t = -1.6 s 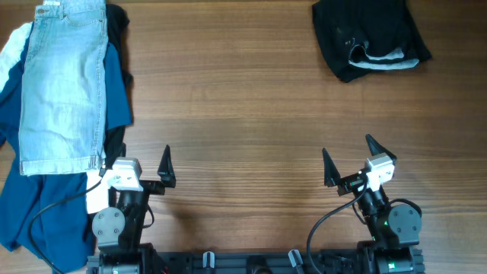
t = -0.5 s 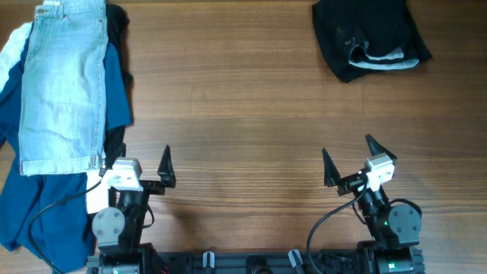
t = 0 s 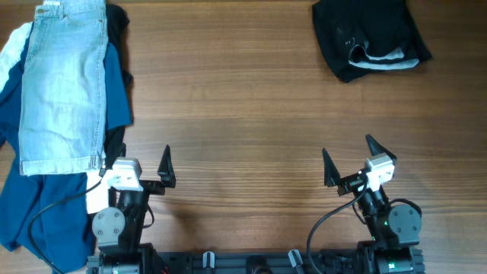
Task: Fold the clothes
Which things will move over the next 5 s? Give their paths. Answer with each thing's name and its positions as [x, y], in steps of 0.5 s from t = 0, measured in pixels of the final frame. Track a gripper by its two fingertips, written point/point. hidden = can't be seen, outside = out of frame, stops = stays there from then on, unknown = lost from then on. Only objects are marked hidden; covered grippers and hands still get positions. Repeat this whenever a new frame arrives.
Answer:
robot's left gripper: [126, 144]/[166, 147] [125, 144]/[165, 147] [127, 142]/[168, 146] [121, 113]/[161, 112] [120, 80]/[159, 74] [39, 103]/[67, 86] [96, 99]/[111, 97] [101, 116]/[109, 114] [100, 122]/[100, 122] [150, 85]/[152, 85] [84, 141]/[107, 136]
robot's right gripper: [325, 149]/[364, 135] [331, 144]/[372, 133] [336, 141]/[379, 129] [314, 77]/[353, 56] [291, 57]/[317, 46] [290, 48]/[316, 43] stops

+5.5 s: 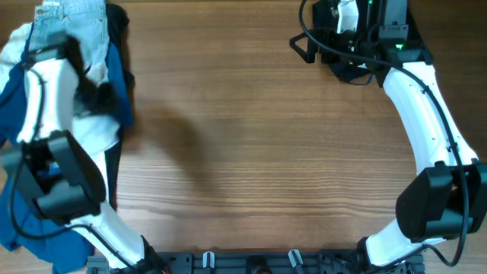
light blue denim shorts: [72, 82] [159, 80] [203, 91] [212, 94] [216, 94] [238, 95] [263, 97] [263, 97] [263, 97] [286, 100] [252, 123]
dark blue shirt: [56, 151] [64, 145] [74, 138] [76, 137] [76, 137] [69, 139] [59, 141] stops
white garment: [56, 114] [68, 109] [79, 106] [81, 106] [81, 106] [74, 111] [62, 121] stops
long black garment: [99, 114] [106, 118] [112, 125] [113, 126] [113, 126] [108, 131] [100, 137] stops
robot's left gripper: [106, 120]/[106, 120] [275, 104]/[279, 106] [191, 74]/[221, 74] [83, 102]/[112, 83] [95, 105]/[116, 91] [57, 124]/[68, 111] [66, 97]/[91, 77] [154, 70]/[185, 64] [153, 70]/[183, 64] [110, 76]/[139, 62] [108, 82]/[134, 65]
robot's right gripper: [291, 42]/[318, 38] [359, 26]/[385, 34] [340, 30]/[365, 35] [272, 88]/[295, 83] [265, 99]/[271, 96] [322, 85]/[322, 85] [257, 41]/[286, 23] [240, 70]/[257, 57] [249, 61]/[251, 60] [237, 66]/[237, 66] [202, 85]/[216, 72]

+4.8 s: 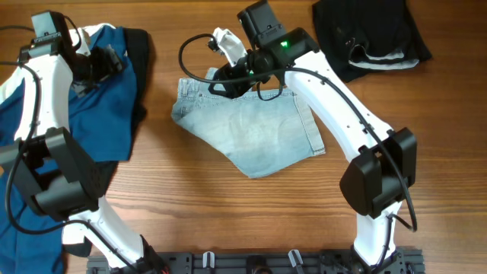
light blue denim shorts: [252, 123] [252, 123] [252, 123] [252, 123] [250, 124] [248, 96] [249, 49] [280, 32] [255, 91] [250, 103] [253, 119]
robot's left gripper: [99, 81]/[125, 65] [125, 80]/[155, 64] [133, 54]/[164, 41] [150, 67]/[176, 56] [150, 67]/[176, 56] [152, 67]/[174, 57] [103, 1]/outside [108, 8]/outside [129, 25]/[153, 17] [114, 38]/[137, 27] [113, 40]/[137, 29]
robot's right gripper: [210, 90]/[220, 82] [234, 55]/[258, 44] [245, 41]/[273, 28] [228, 86]/[250, 78] [230, 83]/[239, 79] [226, 76]/[226, 76] outside outside [248, 79]/[270, 64] [260, 101]/[277, 90] [266, 96]/[267, 96]

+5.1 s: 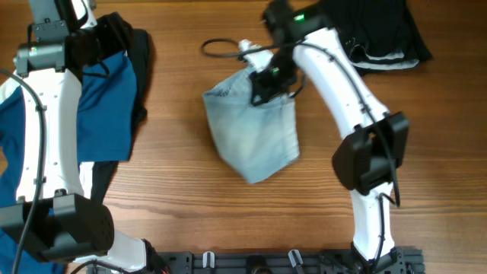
light blue denim shorts: [253, 123] [215, 145] [229, 124] [262, 70] [296, 67] [273, 85] [271, 84] [275, 80] [268, 75] stops
robot's left gripper: [109, 40]/[132, 29] [99, 49]/[123, 35] [131, 57]/[155, 48] [125, 48]/[150, 39] [123, 38]/[147, 30] [112, 41]/[136, 32] [116, 41]/[140, 33] [201, 90]/[223, 91] [178, 84]/[182, 84] [167, 69]/[185, 69] [184, 59]/[190, 58]
robot's right gripper: [253, 103]/[255, 102] [280, 73]/[306, 73] [255, 96]/[269, 94] [279, 6]/[279, 6] [285, 7]/[286, 6] [338, 3]/[338, 3] [261, 38]/[261, 38] [315, 16]/[315, 16] [317, 12]/[317, 12] [331, 10]/[331, 10] [333, 10]/[333, 10]

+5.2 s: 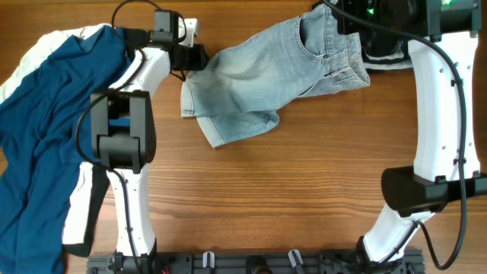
light blue denim shorts: [272, 77] [260, 62] [239, 46] [250, 69] [253, 83] [252, 91] [252, 91] [252, 91] [252, 91] [252, 91] [249, 87]
folded black garment with grey trim: [369, 37] [369, 37] [369, 37] [369, 37] [369, 37] [369, 37] [381, 37] [406, 38] stops
robot's left gripper: [200, 59]/[208, 59] [157, 23]/[157, 23] outside [69, 8]/[69, 8] [142, 29]/[142, 29] [123, 32]/[159, 21] [140, 37]/[176, 27] [150, 37]/[186, 29] [158, 85]/[197, 76] [190, 157]/[219, 160] [213, 163]/[213, 163]
robot's right gripper: [333, 10]/[333, 10] [333, 11]/[333, 11] outside outside [294, 11]/[296, 11] [350, 11]/[382, 11] [347, 31]/[377, 28] [380, 30]/[410, 30] [365, 36]/[398, 50] [322, 80]/[352, 89] [323, 77]/[353, 87]

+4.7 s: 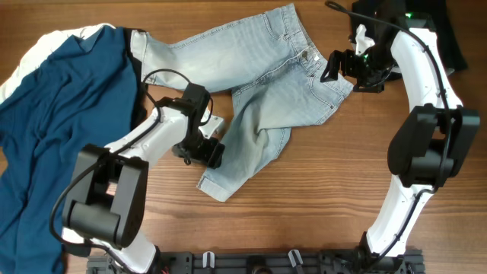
light blue denim shorts: [252, 91] [247, 84] [240, 76] [240, 76] [242, 77] [252, 84] [259, 89] [255, 87] [251, 84] stops
robot's left gripper: [196, 156]/[219, 164] [190, 114]/[190, 114] [140, 108]/[175, 102] [205, 121]/[233, 128] [216, 133]/[216, 133] [190, 125]/[190, 125] [165, 118]/[188, 118] [184, 130]/[185, 130] [162, 87]/[162, 87] [134, 96]/[166, 95] [175, 150]/[209, 142]
robot's right gripper: [322, 79]/[353, 89] [323, 77]/[353, 87] [322, 88]/[351, 97] [313, 94]/[335, 101] [323, 98]/[324, 99] [352, 90]/[353, 90] [350, 91]/[351, 91] [351, 89]/[352, 89] stops

